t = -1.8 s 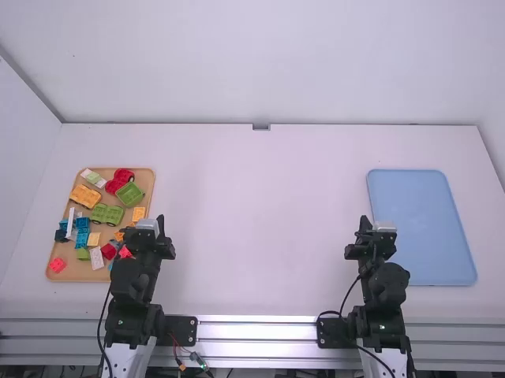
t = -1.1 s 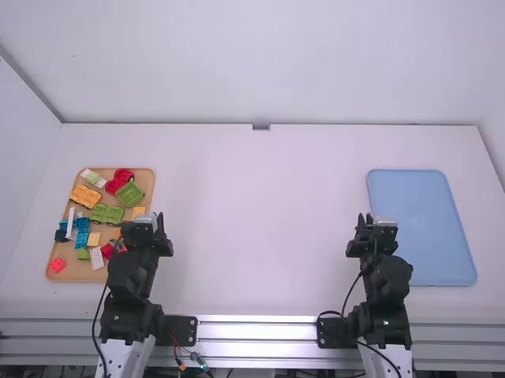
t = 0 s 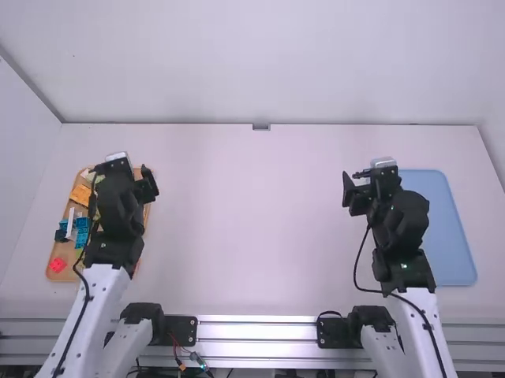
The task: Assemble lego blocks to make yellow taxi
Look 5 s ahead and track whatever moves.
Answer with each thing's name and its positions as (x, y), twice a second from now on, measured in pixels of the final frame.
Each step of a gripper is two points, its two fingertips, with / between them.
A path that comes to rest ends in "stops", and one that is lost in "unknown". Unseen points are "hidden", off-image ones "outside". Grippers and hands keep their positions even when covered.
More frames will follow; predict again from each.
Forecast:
yellow wheeled car base: (85, 196) (85, 196) (85, 196) (85, 196) (86, 197) (86, 197) (86, 198) (86, 198) (86, 198) (83, 193) (76, 180)
robot's left gripper: (115, 175)/(144, 168) (75, 177)/(106, 159) (66, 190)/(94, 169) (74, 200)/(98, 179) (81, 204)/(101, 183) (79, 205)/(96, 186) (79, 207)/(95, 189) (81, 211)/(97, 192) (81, 207)/(95, 193) (83, 207)/(95, 195) (69, 187)/(84, 175)
robot's right gripper: (345, 174)/(375, 168) (337, 156)/(375, 148) (326, 155)/(364, 143) (325, 157)/(363, 145) (324, 159)/(362, 147) stops

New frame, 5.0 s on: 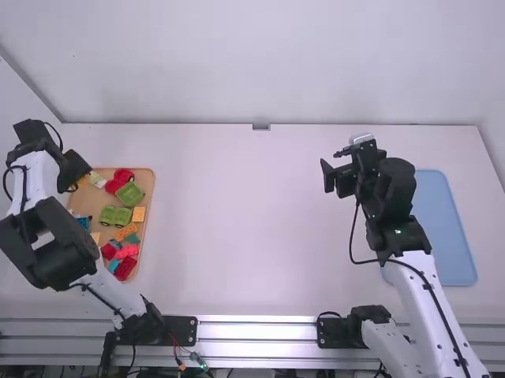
yellow wheeled car base: (76, 180) (203, 158) (261, 219) (262, 222) (263, 225) stops
robot's left gripper: (69, 187)/(84, 175) (182, 163)/(196, 170) (252, 206)/(254, 223) (258, 222)/(258, 239) (259, 211)/(260, 240) (226, 171)/(242, 192) (136, 187)/(164, 179) (130, 206)/(155, 203) (132, 212)/(150, 211) (132, 215)/(148, 213) (132, 216)/(146, 215)

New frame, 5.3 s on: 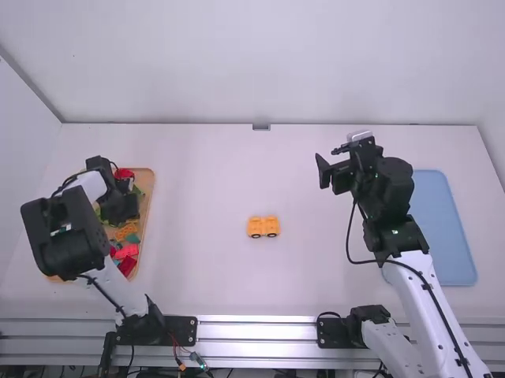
yellow lego block: (134, 216) hidden hidden hidden hidden (228, 164) (252, 164) (252, 166) (252, 167) (254, 166) (268, 161)
robot's left gripper: (127, 219)/(138, 216) (129, 222)/(141, 220) (129, 218)/(139, 217) (129, 216)/(137, 214) (154, 174)/(161, 175) (235, 165)/(238, 173) (254, 164)/(255, 172) (255, 166)/(255, 174) (255, 169)/(255, 177) (255, 170)/(255, 177) (254, 166)/(255, 191)
robot's right gripper: (317, 155)/(354, 143) (317, 155)/(355, 142) (317, 155)/(354, 142) (309, 157)/(345, 142) (282, 155)/(311, 135) (262, 173)/(267, 141) (258, 178)/(255, 154) (255, 172)/(254, 156) (249, 175)/(248, 159) (248, 171)/(248, 162) (268, 152)/(270, 144)

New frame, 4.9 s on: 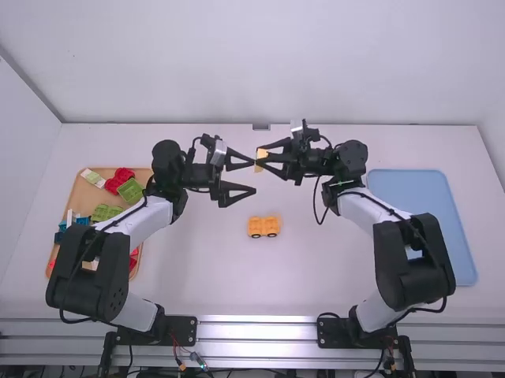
yellow lego block: (260, 160) (301, 164) (307, 196) hidden hidden hidden (303, 227) (303, 227) (303, 227) (302, 226) (299, 223)
robot's left gripper: (255, 162)/(255, 190) (238, 164)/(254, 182) (207, 155)/(234, 165) (201, 154)/(229, 163) (201, 154)/(229, 164) (201, 154)/(229, 164) (232, 179)/(244, 206) (251, 203)/(248, 235) (253, 203)/(251, 235) (251, 208)/(250, 240) (250, 209)/(250, 240)
robot's right gripper: (258, 160)/(259, 151) (295, 158)/(301, 156) (302, 193)/(310, 188) (296, 221)/(299, 212) (298, 230)/(300, 222) (298, 240)/(304, 212) (300, 230)/(300, 199) (303, 235)/(305, 204) (302, 241)/(304, 213) (302, 234)/(301, 217) (300, 233)/(300, 223)

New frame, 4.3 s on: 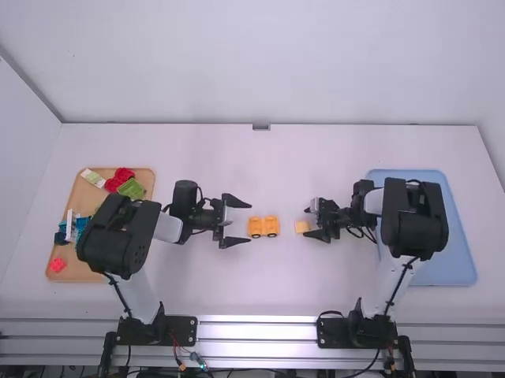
yellow lego block: (303, 227) (300, 224) (298, 221) (295, 217) (284, 212) (273, 216) (271, 222) stops
robot's left gripper: (252, 207)/(251, 239) (250, 208)/(251, 239) (258, 210)/(258, 240) (264, 213)/(265, 240) (265, 216)/(265, 233) stops
robot's right gripper: (304, 234)/(305, 212) (300, 234)/(300, 222) (301, 233)/(301, 225) (293, 224)/(292, 215) (284, 216)/(282, 207) (272, 221)/(272, 212) (271, 226)/(272, 218) stops

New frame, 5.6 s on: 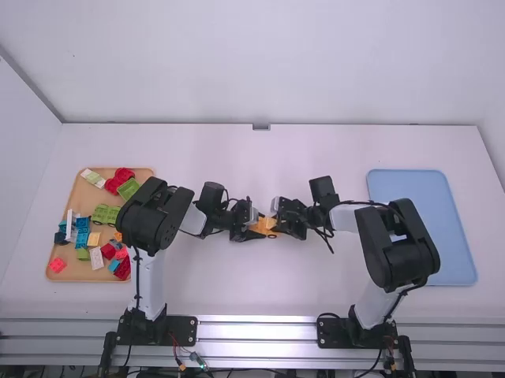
robot's left gripper: (265, 218)/(265, 234) (265, 218)/(265, 234) (265, 218)/(265, 234) (264, 221)/(264, 238) (264, 223)/(264, 240) (264, 224)/(264, 241) (264, 224)/(264, 241) (264, 223)/(264, 239) (264, 220)/(264, 236) (261, 214)/(263, 242) (199, 192)/(217, 209)
robot's right gripper: (272, 228)/(273, 221) (272, 232)/(273, 218) (272, 229)/(273, 220) (269, 233)/(270, 223) (269, 235)/(270, 222) (271, 225)/(271, 219) (270, 228)/(270, 228) (271, 228)/(271, 228) (267, 224)/(268, 215) (275, 220)/(283, 191) (275, 217)/(282, 188)

